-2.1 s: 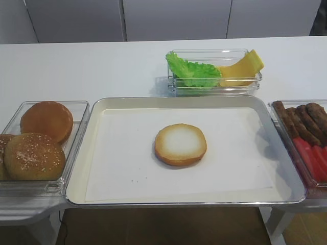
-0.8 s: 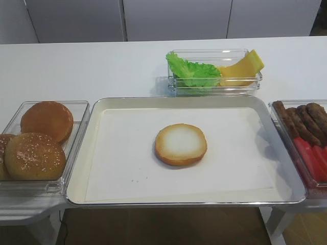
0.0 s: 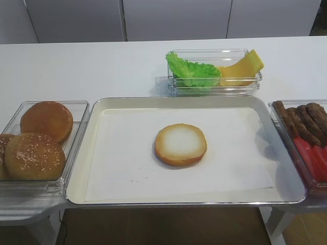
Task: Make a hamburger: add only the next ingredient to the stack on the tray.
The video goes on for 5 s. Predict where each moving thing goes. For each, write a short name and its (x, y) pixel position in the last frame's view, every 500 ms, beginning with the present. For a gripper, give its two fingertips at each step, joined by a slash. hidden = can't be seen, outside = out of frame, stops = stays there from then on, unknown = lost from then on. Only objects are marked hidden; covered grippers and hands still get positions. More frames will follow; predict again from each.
green lettuce leaf: (192, 70) (192, 70) (192, 70) (192, 70) (192, 70) (192, 71) (191, 71) (188, 65) (197, 51) (218, 72) (219, 98)
robot's right gripper: outside outside (261, 14)/(284, 19) (183, 35)/(202, 37) (155, 57)/(173, 56) (161, 65)/(172, 64) (166, 65)/(168, 65) (170, 56)/(171, 55) (185, 32)/(186, 32) (208, 43)/(209, 43) (219, 93)/(220, 93)

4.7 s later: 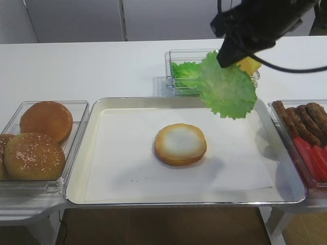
green lettuce leaf: (226, 86) (215, 105) (206, 117) (201, 119) (196, 124) (190, 135) (185, 143) stops
robot's right gripper: (216, 64)/(217, 64) (216, 92)/(217, 91) (200, 98)/(201, 98) (195, 105)/(196, 105) (187, 110)/(188, 111) (182, 113)/(183, 113) (168, 116)/(187, 120) (193, 125)/(216, 125) (261, 116)/(286, 110) outside outside

